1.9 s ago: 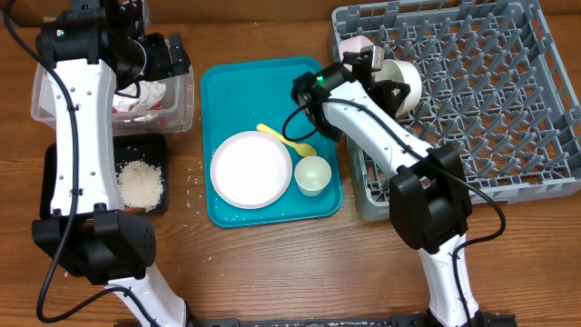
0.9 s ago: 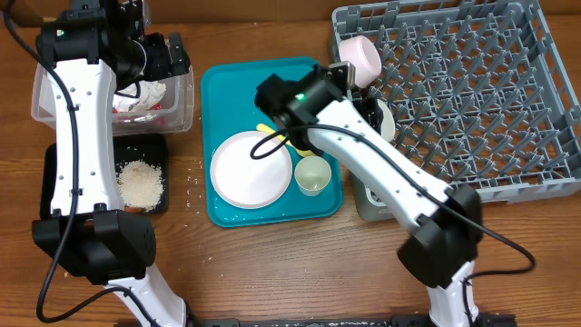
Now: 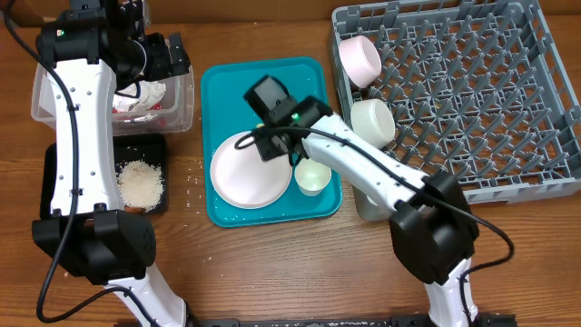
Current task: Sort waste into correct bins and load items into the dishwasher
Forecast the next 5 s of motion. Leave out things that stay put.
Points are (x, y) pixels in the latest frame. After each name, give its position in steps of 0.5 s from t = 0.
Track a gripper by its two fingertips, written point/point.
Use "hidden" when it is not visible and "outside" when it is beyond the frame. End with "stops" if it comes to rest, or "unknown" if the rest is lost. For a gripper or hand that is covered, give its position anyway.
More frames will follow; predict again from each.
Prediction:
pink plate: (251, 169) (251, 169) (246, 173) (314, 102) (369, 46) hidden (435, 37) (425, 54) (418, 62) stops
white cup: (313, 175) (313, 177) (315, 179) (315, 179) (315, 179) (315, 179) (315, 179) (315, 179) (315, 179) (315, 179) (301, 161)
robot's left gripper: (144, 75)/(188, 62) (144, 75)/(188, 62) (144, 75)/(188, 62) (144, 75)/(188, 62) (144, 75)/(188, 62) (144, 75)/(188, 62) (144, 75)/(188, 62) (144, 75)/(188, 62) (144, 75)/(188, 62) (150, 75)/(192, 56) (283, 143)/(308, 155)
robot's right gripper: (267, 145)/(287, 137) (278, 156)/(291, 151) (284, 157)/(284, 157) (292, 96)/(292, 96) (465, 30)/(465, 30) (486, 26)/(486, 26) (466, 42)/(467, 42) (455, 46)/(462, 47) (407, 51)/(454, 56) (377, 95)/(422, 99) (421, 91)/(477, 100)

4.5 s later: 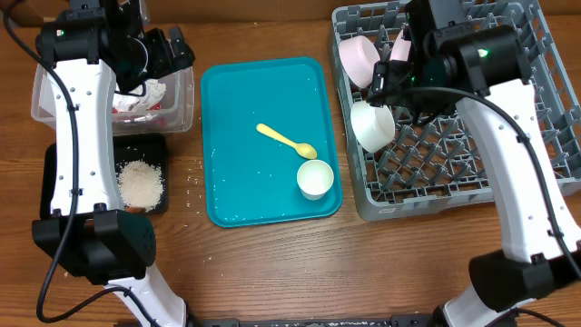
white cup: (315, 179) (301, 161) (288, 143) (274, 124) (282, 106) (284, 105) (281, 107) (349, 116) (407, 144) (389, 180) (387, 184)
robot's left gripper: (150, 75)/(192, 56) (283, 143)/(308, 155) (300, 175)/(300, 175) (260, 126)/(260, 126) (272, 107)/(272, 107) (274, 105)/(274, 105) (276, 114)/(275, 110) (275, 115)/(276, 106) (223, 115)/(253, 114) (209, 116)/(242, 114) (208, 115)/(242, 113)
robot's right gripper: (377, 95)/(422, 99) (421, 91)/(477, 100) (420, 91)/(476, 100) (332, 90)/(363, 83) (286, 123)/(298, 103) (285, 118)/(292, 99) (285, 117)/(290, 98) (356, 85)/(364, 76) (406, 146)/(435, 151) (381, 172)/(410, 174) (348, 115)/(388, 113)

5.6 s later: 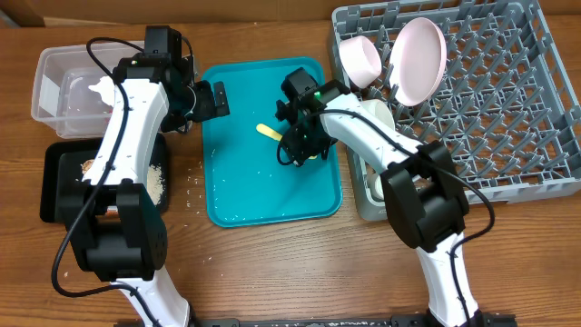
yellow spoon: (288, 142) (290, 143) (313, 110) (361, 80) (411, 129) (440, 159) stops
robot's right gripper: (295, 160)/(315, 145) (299, 154)/(308, 148) (305, 165)/(305, 165) (380, 91)/(381, 91) (463, 119)/(464, 120) (426, 150)/(433, 168) (440, 102)/(483, 134) (517, 237)/outside (451, 166)/(501, 172) (429, 180)/(473, 183) (429, 180)/(473, 183)

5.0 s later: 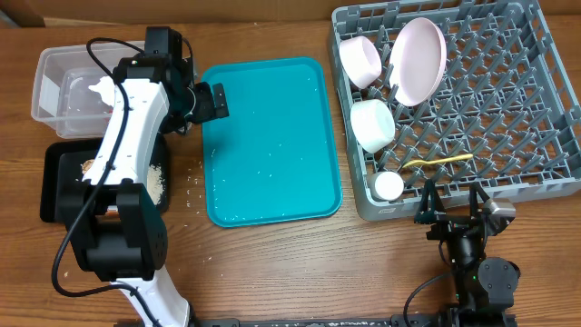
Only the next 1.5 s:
robot's left gripper: (186, 123)/(226, 111) (144, 76)/(199, 71) (152, 182)/(204, 182) (160, 192)/(209, 192)

